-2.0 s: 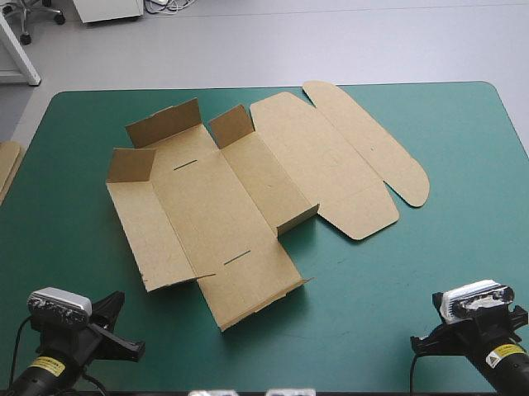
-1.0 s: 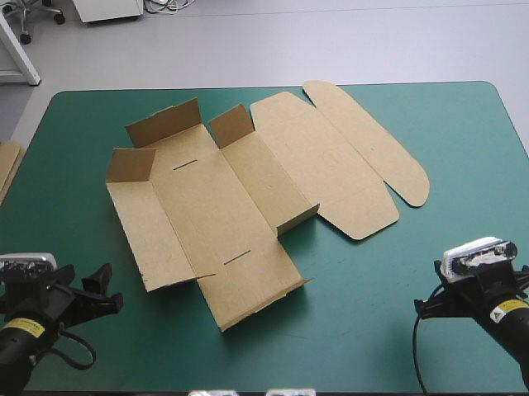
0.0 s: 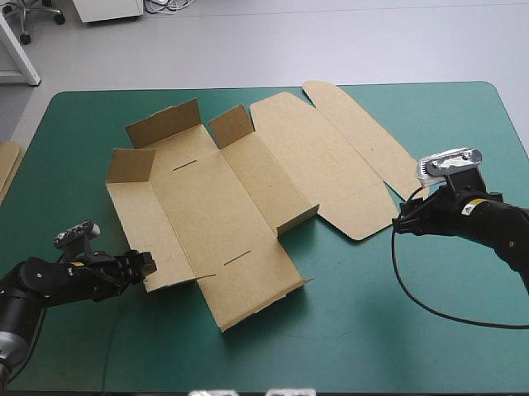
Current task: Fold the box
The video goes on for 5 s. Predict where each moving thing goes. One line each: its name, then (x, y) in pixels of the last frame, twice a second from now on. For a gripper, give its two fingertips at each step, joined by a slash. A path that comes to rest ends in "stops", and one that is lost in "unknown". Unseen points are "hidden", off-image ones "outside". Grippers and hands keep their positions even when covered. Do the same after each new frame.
brown cardboard box: (260, 190) (260, 190) (261, 189) (260, 186) (253, 189) (245, 206) (235, 222) (235, 229) (254, 232) (273, 236) (280, 236)
left gripper: (147, 260)/(148, 276) (166, 257)/(156, 273) (167, 259)/(163, 266) (159, 247)/(157, 251) (136, 226)/(133, 229) (114, 206)/(111, 207) (121, 171)/(118, 170) (151, 146)/(149, 142) (184, 147)/(182, 143) (217, 148)/(216, 144) (229, 150)/(228, 146)
right gripper: (400, 206)/(404, 203) (399, 207)/(403, 204) (399, 206)/(403, 203) (399, 206)/(403, 203) (398, 205)/(402, 201) (396, 203)/(401, 200) (395, 203)/(399, 200) (401, 193)/(405, 189) (419, 168)/(423, 165) (437, 144)/(440, 140) (432, 106)/(434, 102)

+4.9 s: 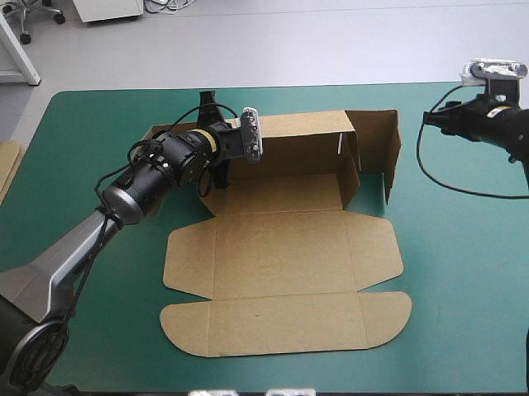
left gripper: (229, 150)/(228, 146) (229, 151)/(228, 147) (229, 151)/(228, 147) (229, 151)/(228, 147) (229, 151)/(228, 147) (230, 151)/(229, 147) (230, 151)/(229, 147) (230, 151)/(230, 147) (231, 151)/(230, 147) (232, 157)/(230, 147) (236, 172)/(232, 147)
right gripper: (438, 111)/(441, 107) (410, 90)/(411, 85) (387, 100)/(387, 95) (378, 123)/(378, 118) (374, 150)/(374, 145) (363, 172)/(363, 166) (350, 173)/(350, 167) (338, 172)/(338, 166) (334, 164)/(338, 161) (339, 155)/(348, 154) (339, 154)/(348, 153)

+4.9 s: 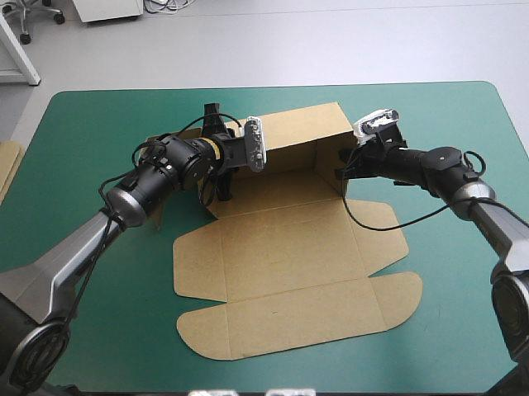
brown cardboard box: (281, 235) (287, 241) (292, 246) (296, 250) (295, 249) (295, 249) (299, 246) (317, 252) (332, 270) (328, 263) (321, 251)
left gripper: (236, 171)/(232, 147) (241, 181)/(230, 149) (246, 191)/(229, 151) (229, 193)/(210, 154) (175, 182)/(164, 160) (121, 171)/(117, 167) (87, 164)/(88, 170) (87, 163)/(88, 170) (88, 163)/(89, 170) (90, 162)/(91, 169) (92, 161)/(93, 168)
right gripper: (339, 154)/(348, 153) (337, 155)/(345, 154) (334, 156)/(343, 154) (334, 157)/(342, 154) (337, 156)/(345, 154) (340, 155)/(347, 153) (347, 150)/(355, 148) (361, 146)/(368, 143) (365, 153)/(373, 151) (356, 150)/(368, 150) (351, 156)/(367, 157)

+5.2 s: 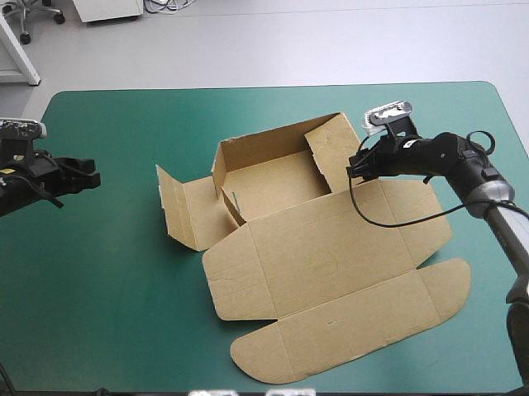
brown cardboard box: (317, 247) (317, 246) (317, 246) (322, 225) (318, 194) (310, 180) (303, 166) (327, 171) (331, 167) (334, 165) (336, 167)
left gripper: (93, 162)/(94, 168) (94, 162)/(95, 168) (94, 162)/(95, 168) (95, 160)/(96, 167) (103, 159)/(104, 165) (134, 156)/(135, 161) (166, 153)/(167, 158) (219, 137)/(220, 142) (218, 121)/(219, 126) (226, 100)/(227, 107) (240, 96)/(240, 104)
right gripper: (352, 163)/(369, 163) (347, 165)/(364, 163) (350, 164)/(358, 162) (359, 144)/(366, 143) (371, 120)/(378, 119) (381, 105)/(387, 104) (390, 89)/(396, 89) (395, 96)/(401, 96) stops

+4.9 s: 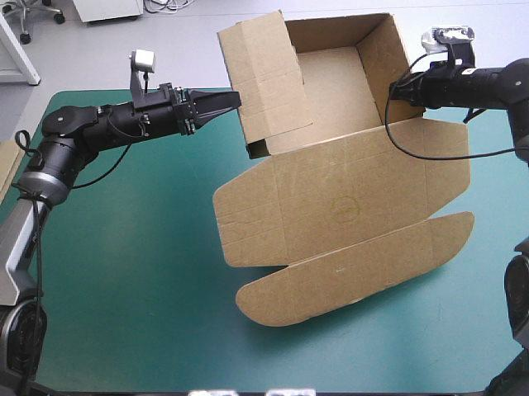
brown cardboard box: (337, 166) (325, 174) (305, 188) (290, 198) (283, 202) (275, 207) (271, 212) (271, 217) (275, 222) (279, 225) (282, 225)
left gripper: (239, 95)/(240, 103) (245, 103)/(245, 111) (235, 113)/(234, 120) (223, 124)/(219, 129) (217, 134)/(206, 136) (214, 139)/(204, 140) (213, 143)/(206, 143) (215, 148)/(208, 148) (218, 154)/(212, 154) (222, 157)/(214, 156) (227, 156)/(213, 156)
right gripper: (398, 93)/(404, 93) (382, 99)/(388, 99) (362, 110)/(367, 110) (346, 120)/(352, 120) (343, 125)/(349, 125) (338, 132)/(343, 132) (334, 139)/(340, 139) (332, 146)/(338, 146) (333, 152)/(339, 152) (332, 154)/(341, 153) (329, 151)/(347, 149)

